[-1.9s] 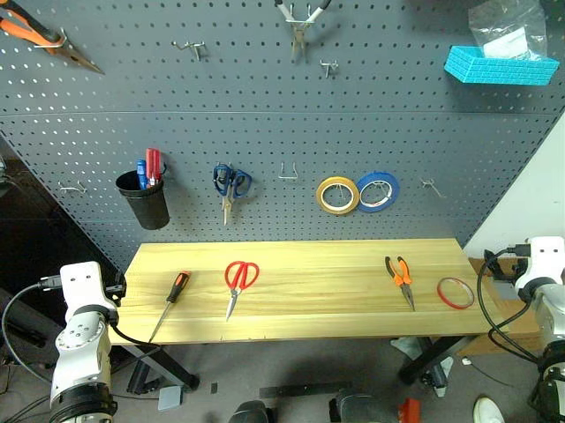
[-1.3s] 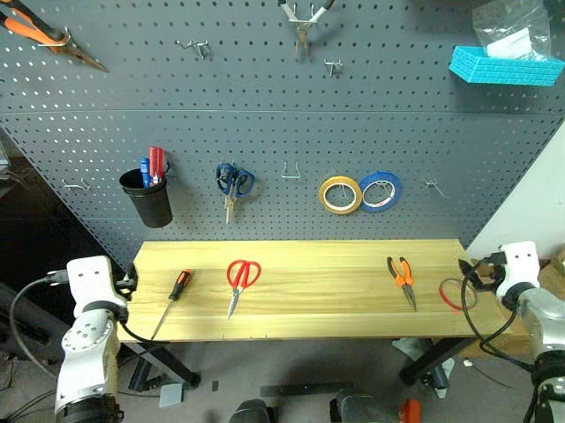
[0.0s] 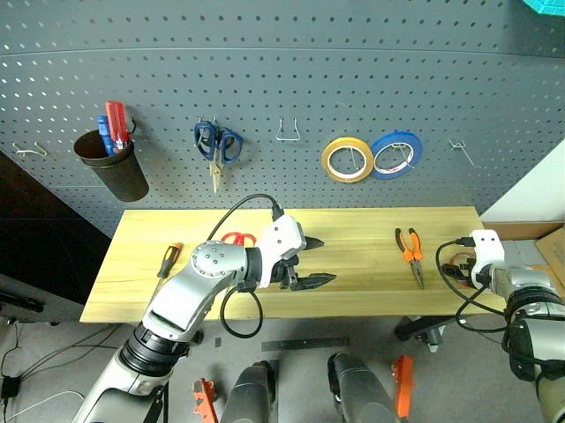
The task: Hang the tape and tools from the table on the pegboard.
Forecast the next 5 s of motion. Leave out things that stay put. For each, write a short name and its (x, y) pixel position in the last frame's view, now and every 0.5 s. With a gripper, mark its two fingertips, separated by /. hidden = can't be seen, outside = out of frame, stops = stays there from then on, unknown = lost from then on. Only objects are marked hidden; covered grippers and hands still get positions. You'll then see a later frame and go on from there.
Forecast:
red tape roll: (464, 269) (461, 270) (461, 263) (470, 179) (475, 164) (464, 153) (464, 153) (461, 152) (460, 151) (459, 151) (463, 153)
orange-handled pliers: (412, 253) (412, 253) (414, 252) (414, 249) (415, 248) (416, 248) (416, 248) (414, 247) (413, 246) (393, 232) (321, 173)
left gripper: (325, 243)/(336, 276) (323, 234)/(335, 267) (314, 216)/(330, 247) (320, 192)/(335, 222) (334, 186)/(351, 216) (320, 187)/(337, 216) (314, 211)/(327, 240) (311, 220)/(323, 250) (305, 218)/(317, 247) (270, 215)/(286, 239) (225, 200)/(248, 218)
right gripper: (470, 262)/(442, 267) (461, 268)/(439, 277) (454, 272)/(448, 275) (457, 199)/(451, 201) (466, 178)/(458, 178) (464, 189)/(424, 195) (444, 224)/(411, 226) (431, 240)/(405, 240) (421, 243)/(404, 244) (398, 236)/(389, 238) (329, 184)/(319, 188)

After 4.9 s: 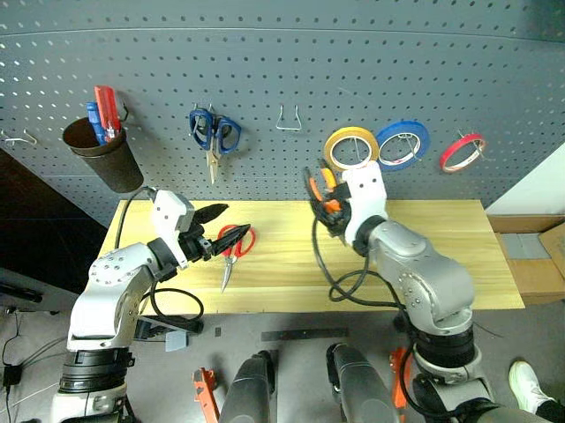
red tape roll: (463, 152) (465, 156) (469, 158) (472, 160) (472, 162) (468, 165) stops
orange-handled pliers: (328, 197) (294, 78) (299, 85) (304, 93) (305, 105) (305, 113) stops
red-handled scissors: (234, 249) (235, 249) (237, 248) (240, 247) (241, 247) (242, 249) (243, 249) (241, 247) (238, 240) (219, 204) (213, 163)
black and orange screwdriver: hidden (161, 266) (165, 264) (169, 262) (170, 262) (171, 262) (171, 262) (171, 262) (168, 264) (167, 265) hidden
left gripper: (229, 205)/(251, 225) (210, 176)/(238, 193) (219, 171)/(247, 189) (228, 166)/(255, 186) (229, 164)/(257, 183) (214, 210)/(244, 224) (212, 253)/(239, 260) (223, 260)/(236, 261) (226, 255)/(232, 256) (207, 225)/(214, 227) (201, 186)/(208, 188)
right gripper: (336, 205)/(326, 210) (302, 99)/(290, 100) (306, 105)/(293, 107) (309, 112)/(295, 114) (322, 132)/(296, 135) (308, 186)/(277, 201) (288, 221)/(263, 245) (288, 223)/(264, 248) (302, 216)/(278, 248) (300, 202)/(278, 246) (294, 193)/(274, 242)

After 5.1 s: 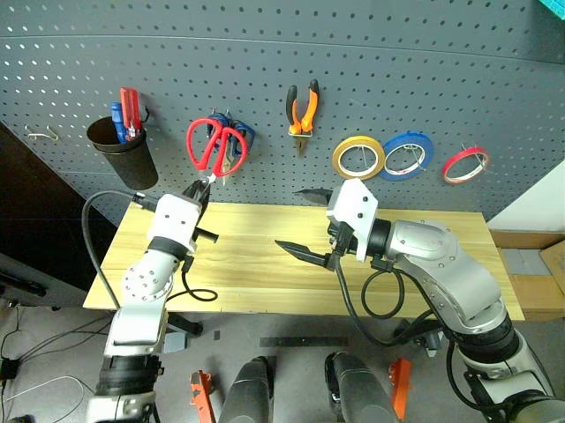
red tape roll: (465, 165) (465, 165) (459, 162) (459, 156) (459, 150) (466, 148) (465, 151) (468, 158) (467, 161) (465, 163) (463, 166)
orange-handled pliers: (302, 115) (302, 115) (294, 114) (289, 107) (284, 101) (289, 96) (291, 99) (301, 103) (302, 106) (303, 109) (301, 115)
red-handled scissors: (215, 156) (230, 154) (219, 151) (211, 147) (203, 143) (204, 137) (208, 139) (218, 140) (220, 141) (222, 143) (224, 148)
black and orange screwdriver: hidden hidden hidden hidden hidden (169, 262) (137, 174) (70, 57) hidden hidden hidden
left gripper: (202, 179)/(209, 182) (216, 175)/(224, 179) (185, 243)/(222, 247) (170, 245)/(201, 246) (156, 246)/(180, 246) (164, 248)/(176, 248) (126, 153)/(145, 152) (43, 19)/(74, 18) (59, 15)/(107, 23) (75, 12)/(140, 27) (139, 28)/(202, 53)
right gripper: (294, 192)/(275, 241) (292, 187)/(270, 235) (290, 223)/(263, 256) (274, 220)/(251, 251) (259, 216)/(239, 247) (262, 207)/(244, 234) (268, 173)/(246, 220) (254, 129)/(229, 177) (259, 125)/(234, 174) (264, 121)/(238, 171) (286, 133)/(261, 183)

